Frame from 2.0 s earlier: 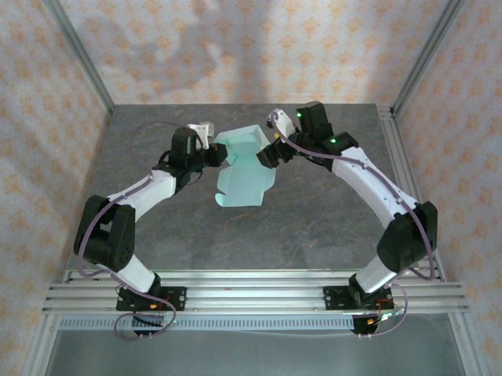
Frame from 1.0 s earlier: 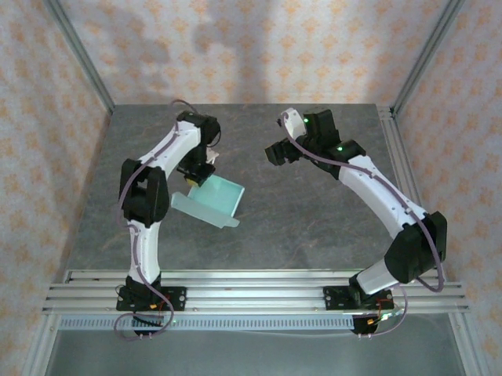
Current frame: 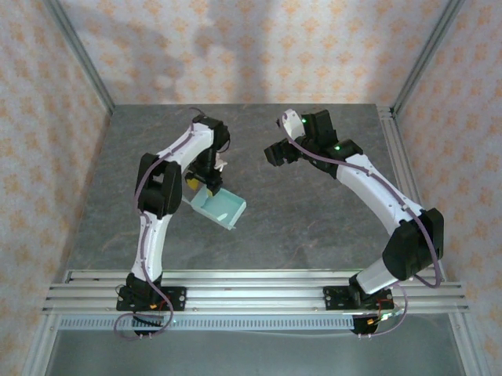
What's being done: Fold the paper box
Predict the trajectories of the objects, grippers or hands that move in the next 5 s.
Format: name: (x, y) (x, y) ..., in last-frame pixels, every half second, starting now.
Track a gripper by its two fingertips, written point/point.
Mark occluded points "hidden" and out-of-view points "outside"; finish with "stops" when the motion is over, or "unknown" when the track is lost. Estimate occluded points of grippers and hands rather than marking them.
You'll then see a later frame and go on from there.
mint green paper box: (217, 207) (217, 206) (217, 205) (217, 205) (222, 200) (243, 183) (256, 179) (256, 178) (238, 168) stops
robot's left gripper: (195, 189)/(209, 196) (160, 155)/(190, 158) (138, 159)/(170, 157) (147, 161)/(178, 161) (157, 163)/(186, 163) (170, 165)/(197, 167) (178, 160)/(205, 163) (172, 157)/(200, 157) (147, 165)/(175, 153) (172, 180)/(199, 168) (181, 189)/(206, 176)
robot's right gripper: (268, 151)/(287, 139) (252, 167)/(271, 156) (219, 185)/(236, 174) (217, 189)/(232, 176) (233, 193)/(247, 181) (266, 177)/(284, 172) (274, 176)/(292, 174) (289, 185)/(303, 184) (256, 198)/(271, 194) (265, 181)/(282, 176) (258, 167)/(267, 163)

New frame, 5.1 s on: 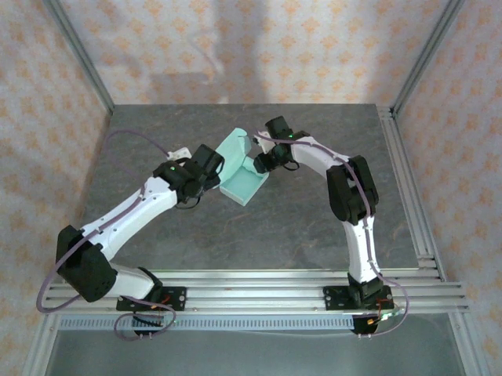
mint green paper box: (240, 168) (246, 164) (259, 160) (269, 162) (269, 163) (270, 162) (270, 163) (271, 163) (278, 161) stops
robot's left gripper: (181, 188)/(207, 176) (184, 188)/(210, 177) (195, 190)/(220, 182) (218, 183)/(236, 179) (227, 182)/(243, 179) (233, 184)/(247, 181) (236, 183)/(248, 180) (237, 183)/(249, 180) (226, 187)/(238, 184) (215, 186)/(227, 182) (214, 186)/(225, 183)
robot's right gripper: (258, 168)/(265, 164) (266, 171)/(269, 169) (287, 175)/(291, 174) (285, 182)/(292, 182) (287, 171)/(299, 173) (287, 177)/(292, 179) (289, 177)/(291, 178) (291, 178)/(293, 179) (297, 177)/(300, 177) stops

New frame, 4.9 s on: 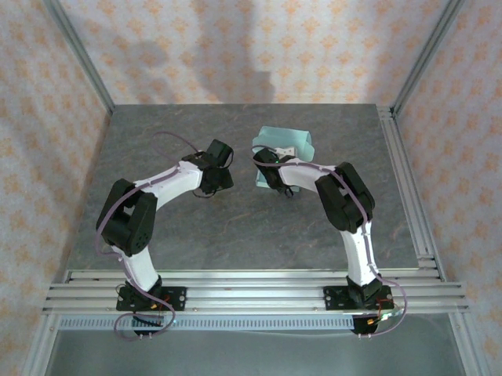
mint green paper box: (282, 157) (278, 164) (278, 164) (279, 165) (276, 165) (272, 167) (268, 170) stops
robot's left gripper: (214, 186)/(226, 182) (212, 186)/(224, 182) (211, 186)/(223, 182) (210, 185)/(222, 182) (210, 185)/(221, 182) (208, 184)/(220, 180) (193, 166)/(218, 158) (194, 152)/(220, 152) (195, 156)/(220, 158) (197, 158)/(221, 160) (224, 152)/(242, 163)
robot's right gripper: (301, 175)/(303, 175) (294, 182)/(302, 181) (290, 176)/(303, 175) (297, 183)/(302, 183) (298, 184)/(299, 184) (287, 187)/(295, 185) (287, 171)/(304, 167) (292, 158)/(306, 150) (293, 160)/(298, 156) stops

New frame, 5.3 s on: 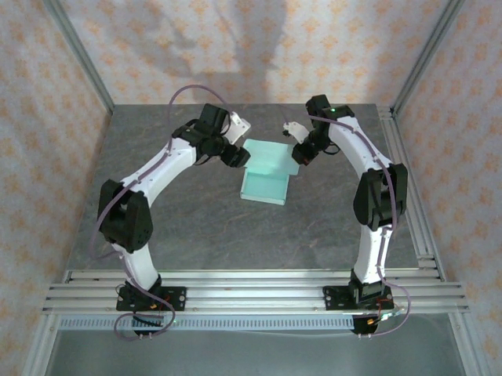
robot's left gripper: (233, 145)/(246, 157) (236, 146)/(245, 155) (244, 148)/(247, 153) (243, 151)/(247, 157) (236, 146)/(242, 156) (243, 153)/(245, 157) (245, 158)/(245, 158) stops

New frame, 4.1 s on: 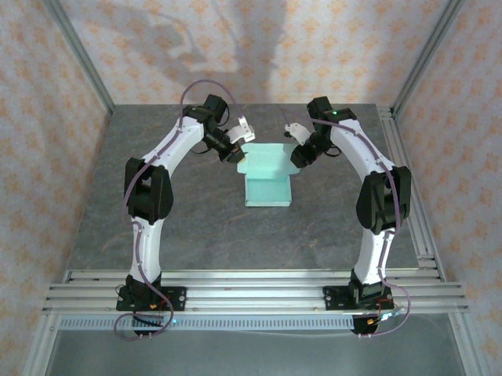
mint green paper box: (267, 172) (268, 173) (268, 173) (268, 173) (269, 173) (269, 173) (268, 173) (269, 173) (272, 165) stops
robot's left gripper: (244, 159)/(244, 159) (243, 159)/(244, 159) (244, 159)/(244, 160) (244, 160)/(244, 160) (244, 159)/(244, 159) (244, 159)/(244, 159) (244, 159)/(244, 159) (244, 158)/(244, 159) (248, 154)/(249, 154) (252, 144)/(252, 145) (255, 145)/(255, 145)
robot's right gripper: (295, 164)/(300, 159) (294, 163)/(302, 156) (295, 161)/(299, 158) (296, 164)/(297, 164) (297, 167)/(299, 165) (293, 160)/(304, 151) (294, 165)/(298, 161) (296, 162)/(296, 162) (298, 157)/(298, 157) (300, 150)/(300, 150) (297, 154)/(298, 154)

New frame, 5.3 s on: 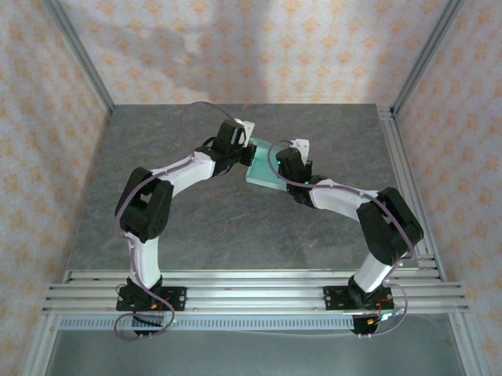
mint green paper box: (271, 164) (271, 167) (271, 169) (271, 171) (271, 172) (271, 172) (272, 173) (271, 174) (270, 177) stops
robot's left gripper: (252, 149)/(252, 149) (252, 152)/(253, 152) (253, 154)/(254, 154) (251, 160)/(251, 160) (249, 159)/(249, 159) (248, 159)/(249, 159) (250, 161)/(250, 161) (246, 170)/(250, 172) (232, 179)/(251, 186) (219, 165)/(244, 169) (232, 171)/(249, 170)
robot's right gripper: (294, 159)/(294, 159) (293, 161)/(294, 161) (294, 164)/(294, 164) (291, 167)/(295, 167) (283, 168)/(304, 170) (291, 166)/(315, 167) (287, 141)/(307, 151) (283, 159)/(300, 169) (283, 162)/(300, 173) (282, 168)/(299, 179) (282, 172)/(296, 179)

